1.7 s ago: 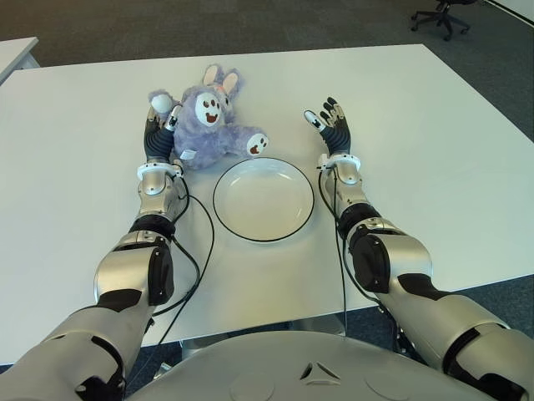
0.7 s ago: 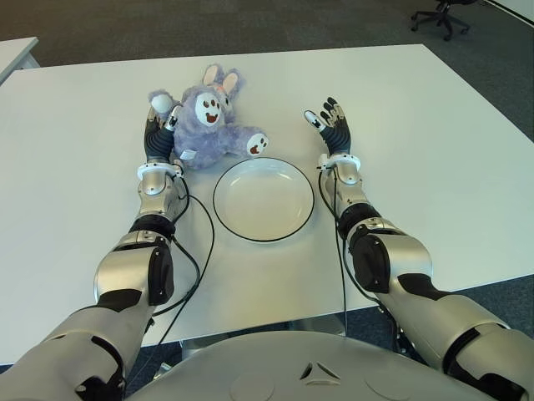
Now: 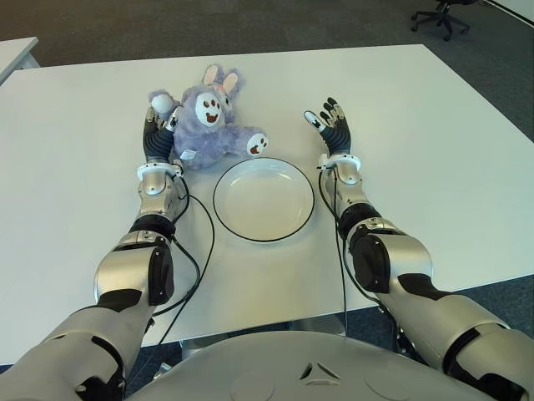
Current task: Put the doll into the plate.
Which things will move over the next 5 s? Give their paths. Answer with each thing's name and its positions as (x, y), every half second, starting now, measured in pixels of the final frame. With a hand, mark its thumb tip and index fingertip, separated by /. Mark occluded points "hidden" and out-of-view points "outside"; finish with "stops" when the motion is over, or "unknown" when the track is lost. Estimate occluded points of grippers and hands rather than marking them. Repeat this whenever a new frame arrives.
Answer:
purple plush rabbit: (209, 124) (209, 123) (210, 123) (210, 122) (210, 121) (211, 121) (212, 121) (216, 120) (221, 119) stops
left robot hand: (179, 108)/(159, 97) (179, 110)/(159, 96) (180, 112)/(159, 96) (180, 113)/(159, 95) (179, 112)/(159, 95) (180, 111)/(159, 95) (181, 110)/(160, 94) (187, 106)/(165, 93) (193, 105)/(170, 91) stops

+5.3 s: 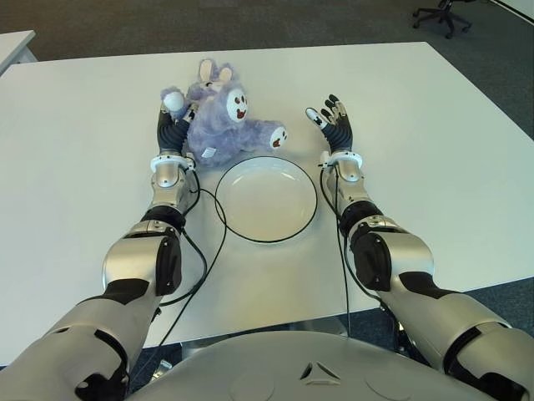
purple plush rabbit: (224, 118) (223, 116) (226, 114) (231, 114) (231, 111) (230, 108) (229, 105) (229, 101) (229, 98) stops
left robot hand: (195, 104)/(174, 90) (193, 102)/(179, 88) (195, 97)/(188, 83) (199, 95)/(198, 81) (199, 92)/(198, 79) (199, 89)/(198, 76) (198, 86)/(197, 74) (198, 85)/(195, 73) (197, 84)/(193, 72) stops

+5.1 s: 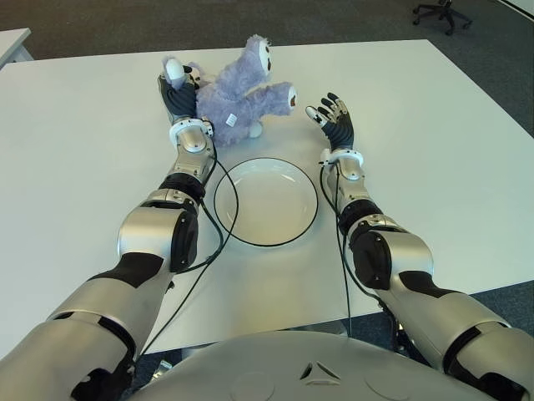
purple plush rabbit: (229, 96) (228, 93) (227, 89) (227, 83) (228, 76) (231, 66) (235, 52) (239, 42) (242, 37) (243, 36) (245, 43)
left robot hand: (196, 81)/(191, 68) (195, 73)/(190, 61) (193, 66)/(190, 53) (192, 57)/(189, 44) (191, 47)/(187, 33) (193, 33)/(191, 19) (196, 14)/(194, 4) (199, 3)/(197, 0) (201, 0)/(200, 0) (202, 0)/(202, 0) (207, 0)/(207, 0)

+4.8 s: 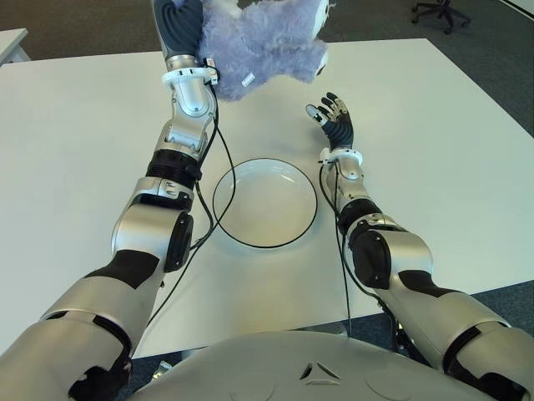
purple plush rabbit: (244, 38) (247, 51) (248, 63) (251, 73) (251, 81) (254, 90) (257, 98) (263, 110) (265, 121) (267, 128) (268, 134)
left robot hand: (204, 0)/(204, 0) (211, 0)/(210, 0) (214, 5)/(216, 0) (217, 16)/(221, 2) (215, 24)/(223, 10) (220, 36)/(227, 20) (225, 46)/(234, 31) (233, 59)/(242, 45) (237, 70)/(246, 57) (238, 77)/(248, 64) (241, 84)/(251, 72)

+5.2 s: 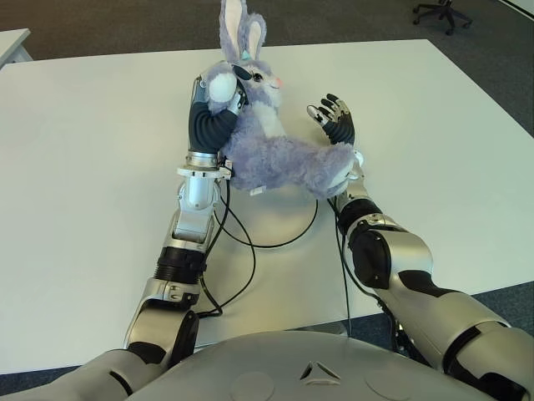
purple plush rabbit: (268, 139) (267, 139) (268, 140) (266, 143) (264, 147) (264, 152) (266, 155) (270, 158) (272, 161) stops
left robot hand: (241, 88)/(251, 77) (240, 89)/(250, 78) (242, 91)/(251, 80) (240, 96)/(249, 85) (239, 101)/(248, 91) (239, 107)/(247, 97) (240, 110)/(248, 99) (244, 112)/(252, 102) (246, 113)/(255, 104) stops

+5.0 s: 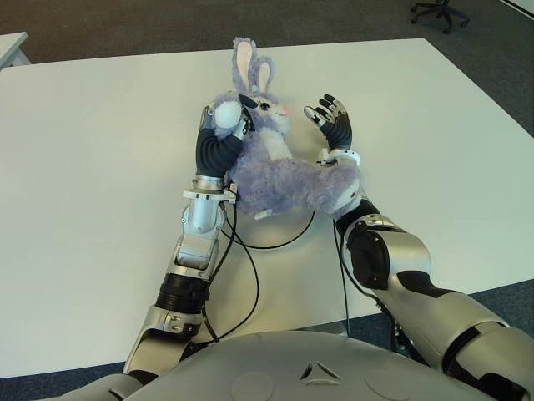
purple plush rabbit: (274, 164) (276, 165) (277, 164) (276, 163) (274, 160) (271, 157) (272, 157) (272, 158) (273, 159) (273, 153) (274, 150)
left robot hand: (247, 114)/(257, 105) (245, 114)/(256, 105) (245, 113)/(255, 105) (242, 111)/(253, 103) (239, 110)/(250, 100) (236, 108)/(247, 96) (241, 104)/(236, 73) (243, 105)/(227, 64) (245, 105)/(222, 59) stops

